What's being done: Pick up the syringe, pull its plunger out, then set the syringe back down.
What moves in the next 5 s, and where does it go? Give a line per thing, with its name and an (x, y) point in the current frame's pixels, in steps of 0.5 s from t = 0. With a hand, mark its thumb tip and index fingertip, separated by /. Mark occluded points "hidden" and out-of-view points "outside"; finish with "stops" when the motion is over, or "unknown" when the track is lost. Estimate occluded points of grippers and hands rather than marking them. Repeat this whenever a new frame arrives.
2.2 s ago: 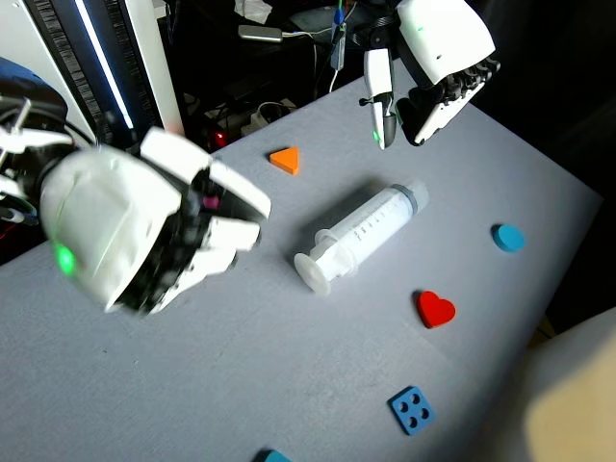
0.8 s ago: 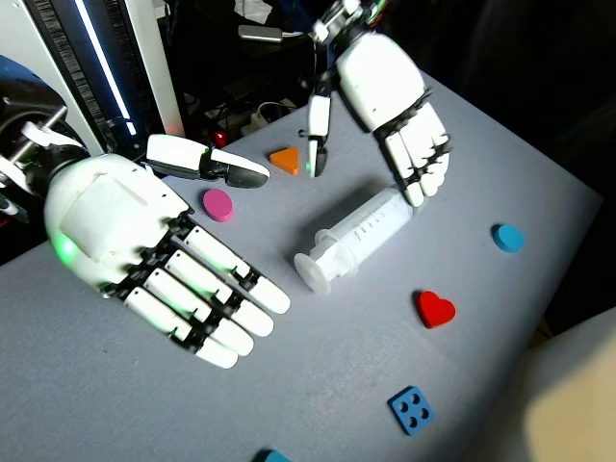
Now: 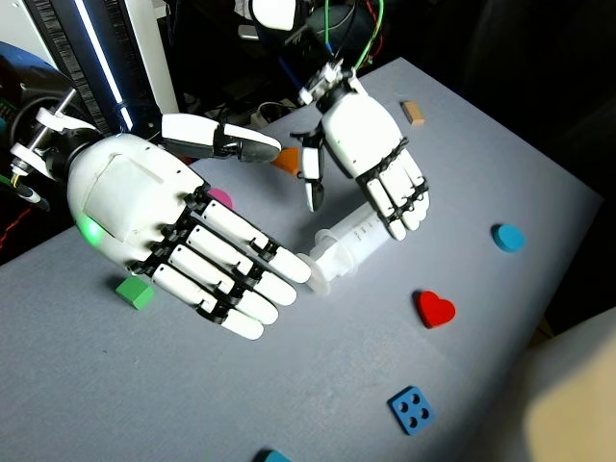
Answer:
large clear plastic syringe: (362, 236) (362, 236) (362, 236) (357, 234) (348, 232) (364, 225) (376, 220) (380, 217) (384, 214) (387, 212) (389, 211)
left white robot hand: (279, 150)/(309, 276) (284, 158)/(317, 282) (279, 166)/(310, 289) (279, 173)/(310, 292) (278, 188)/(309, 296) (283, 187)/(328, 280) (288, 189)/(341, 278) (294, 197)/(347, 290) (300, 204)/(354, 302) (314, 211)/(374, 304) (325, 217)/(387, 307)
right white robot hand: (314, 211)/(400, 239) (317, 227)/(399, 254) (321, 238)/(399, 269) (320, 237)/(383, 269) (315, 234)/(366, 266) (321, 223)/(362, 269) (330, 216)/(368, 270) (337, 213)/(377, 269) (345, 209)/(387, 269) (348, 207)/(391, 268) (350, 207)/(394, 268)

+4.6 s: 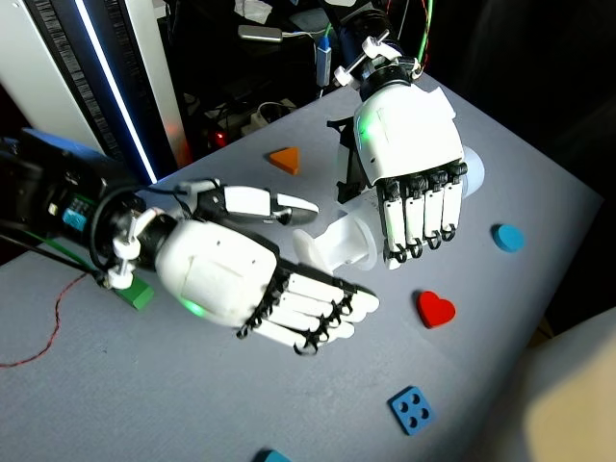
large clear plastic syringe: (388, 212) (389, 211) (389, 211) (386, 212) (386, 213) (384, 217) (382, 221) (377, 227) (369, 235) (363, 241) (361, 246)
left white robot hand: (318, 213)/(378, 304) (327, 219)/(389, 308) (335, 221)/(389, 290) (339, 216)/(367, 257) (339, 216)/(368, 257) (336, 225)/(363, 265) (333, 235)/(359, 273) (324, 245)/(349, 283) (311, 259)/(334, 301) (301, 272)/(320, 314) (296, 279)/(310, 320)
right white robot hand: (348, 207)/(392, 268) (350, 207)/(395, 268) (348, 207)/(393, 268) (346, 207)/(392, 269) (346, 207)/(392, 269) (349, 207)/(397, 269) (351, 207)/(403, 269) (352, 208)/(408, 269) (351, 208)/(407, 269) (351, 208)/(408, 269) (354, 208)/(412, 267)

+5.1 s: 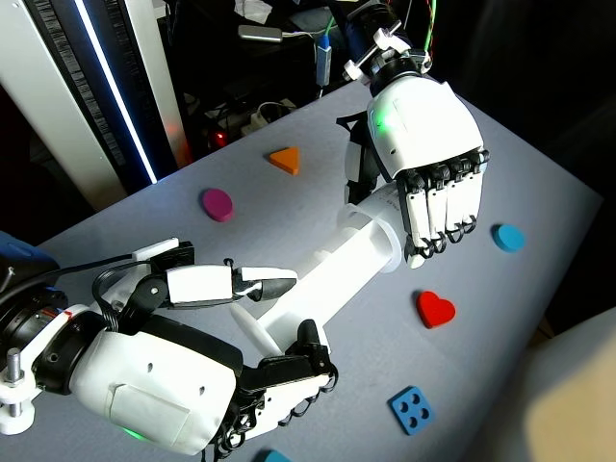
large clear plastic syringe: (361, 246) (360, 247) (361, 247) (354, 247) (327, 258) (322, 263) (317, 269) (312, 273) (306, 277) (302, 294) (301, 299)
left white robot hand: (295, 281)/(308, 321) (295, 284)/(308, 327) (295, 287)/(304, 332) (290, 355)/(289, 460) (290, 247)/(371, 460) (281, 199)/(342, 386) (280, 179)/(333, 355) (282, 179)/(335, 353) (282, 190)/(333, 359) stops
right white robot hand: (355, 208)/(413, 267) (357, 208)/(416, 266) (357, 208)/(416, 266) (352, 206)/(402, 265) (329, 221)/(370, 275) (323, 230)/(363, 281) (316, 237)/(356, 285) (309, 243)/(349, 289) (305, 247)/(344, 293) (291, 259)/(345, 305) (279, 256)/(355, 316)

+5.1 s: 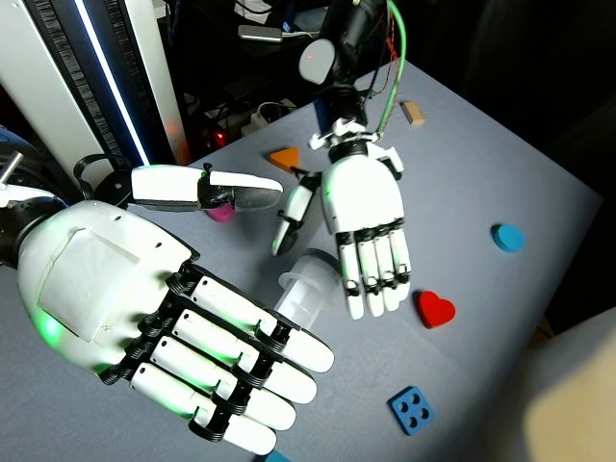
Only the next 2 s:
left white robot hand: (282, 193)/(332, 363) (282, 193)/(331, 367) (275, 233)/(280, 325) (265, 259)/(265, 303) (265, 262)/(260, 292)
right white robot hand: (276, 255)/(357, 318) (309, 235)/(399, 295) (376, 214)/(424, 239) (377, 209)/(415, 208) (377, 210)/(408, 205)

